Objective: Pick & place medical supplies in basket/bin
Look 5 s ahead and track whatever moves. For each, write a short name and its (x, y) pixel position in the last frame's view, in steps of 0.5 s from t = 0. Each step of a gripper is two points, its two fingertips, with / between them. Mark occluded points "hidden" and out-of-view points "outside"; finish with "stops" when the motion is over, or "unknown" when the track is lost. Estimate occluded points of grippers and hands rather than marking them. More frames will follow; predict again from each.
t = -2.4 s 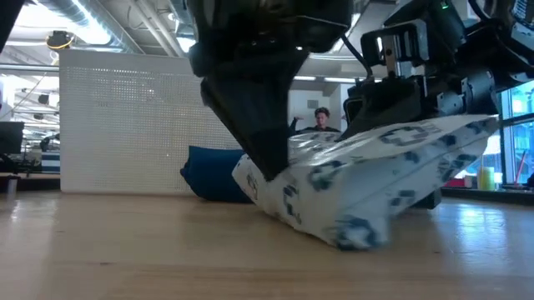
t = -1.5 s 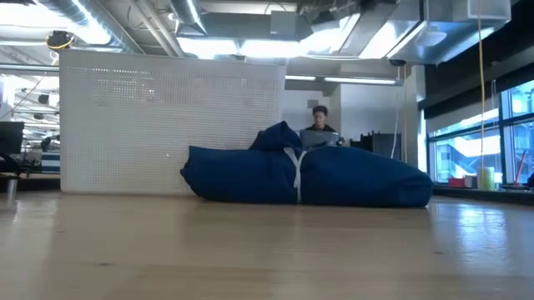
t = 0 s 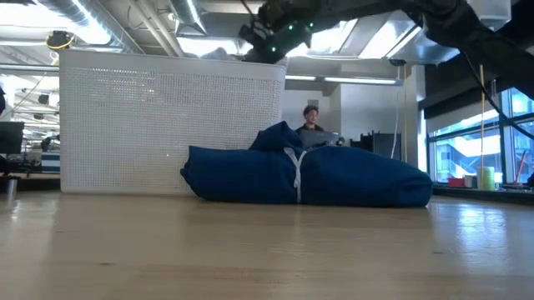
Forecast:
robot's left gripper: outside outside outside outside outside outside (175, 12)/(175, 12) (146, 26)/(146, 26) (112, 57)/(112, 57) (113, 80)/(113, 80) (118, 89)/(118, 89)
robot's right gripper: (229, 80)/(230, 80) (225, 119)/(226, 117) (226, 133)/(227, 131) (230, 136)/(231, 132) (233, 131)/(238, 126) (246, 24)/(245, 40) (269, 17)/(275, 33) (325, 23)/(333, 39) (356, 37)/(365, 53) (363, 48)/(371, 65) (363, 51)/(372, 68)

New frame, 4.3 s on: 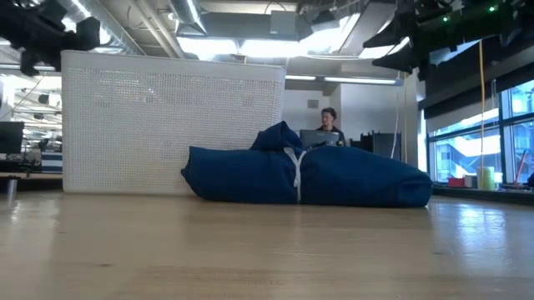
white perforated basket: (173, 124) (176, 124) (179, 125) (184, 125) (193, 125) (202, 125) (208, 125) stops
robot's left gripper: (101, 71)/(101, 71) (118, 86)/(118, 86) (122, 87)/(122, 87) (83, 75)/(83, 75) (81, 109)/(81, 109) (111, 121)/(111, 121) (121, 121)/(121, 121) stops
robot's right gripper: (362, 45)/(371, 62) (363, 49)/(371, 65) (363, 52)/(372, 68) (363, 52)/(372, 68) (363, 52)/(372, 68) (363, 53)/(372, 69) (366, 62)/(374, 77) (396, 58)/(399, 76) (406, 82)/(412, 98) (405, 93)/(411, 106) (405, 92)/(411, 106)

